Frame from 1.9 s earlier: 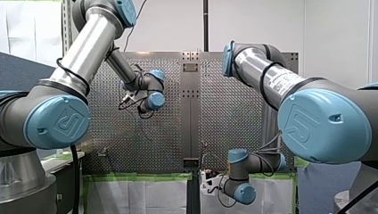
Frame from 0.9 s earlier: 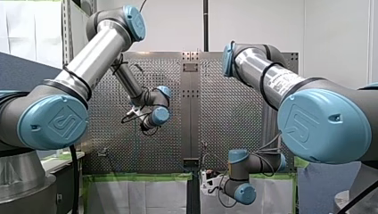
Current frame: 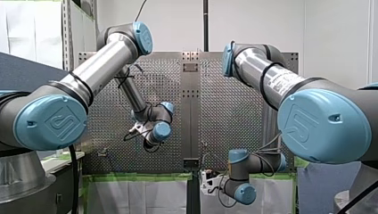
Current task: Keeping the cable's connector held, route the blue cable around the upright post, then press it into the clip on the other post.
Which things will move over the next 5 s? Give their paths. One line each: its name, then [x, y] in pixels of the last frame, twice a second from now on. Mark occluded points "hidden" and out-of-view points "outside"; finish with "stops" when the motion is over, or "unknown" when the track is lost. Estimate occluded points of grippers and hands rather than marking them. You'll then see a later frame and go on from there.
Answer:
robot's left gripper: [150, 144] [158, 146] [163, 149] [169, 163] [177, 166] [187, 169] [186, 168] [185, 166] [185, 165] [184, 164] [188, 156]
robot's right gripper: [211, 176] [210, 175] [210, 175] [210, 175] [214, 175] [213, 175] [213, 175] [213, 175] [214, 175] [216, 174] [217, 164]

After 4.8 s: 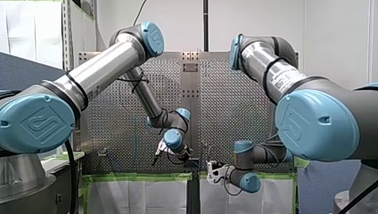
blue cable: [152, 145] [154, 144] [156, 142] [158, 140] [161, 139] [162, 138] stops
robot's left gripper: [187, 157] [189, 156] [191, 154] [192, 151] [193, 146] [193, 147] [195, 147] [196, 152] [200, 147] stops
robot's right gripper: [216, 168] [221, 162] [223, 151] [230, 148] [235, 146] [237, 146] [237, 148] [239, 154] stops

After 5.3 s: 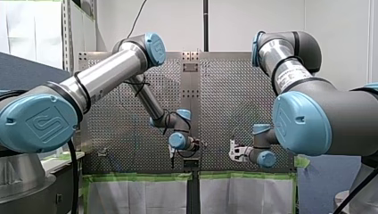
robot's left gripper: [198, 146] [196, 142] [191, 141] [191, 140] [192, 141] [189, 144] [194, 143] [201, 146] stops
robot's right gripper: [238, 150] [239, 146] [240, 143] stops

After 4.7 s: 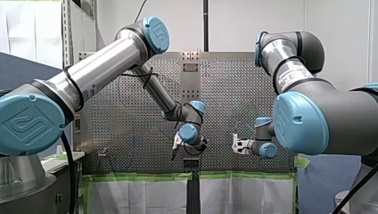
robot's left gripper: [204, 146] [204, 142] [200, 130] [192, 126] [186, 118] [180, 111] [171, 108] [167, 96] stops

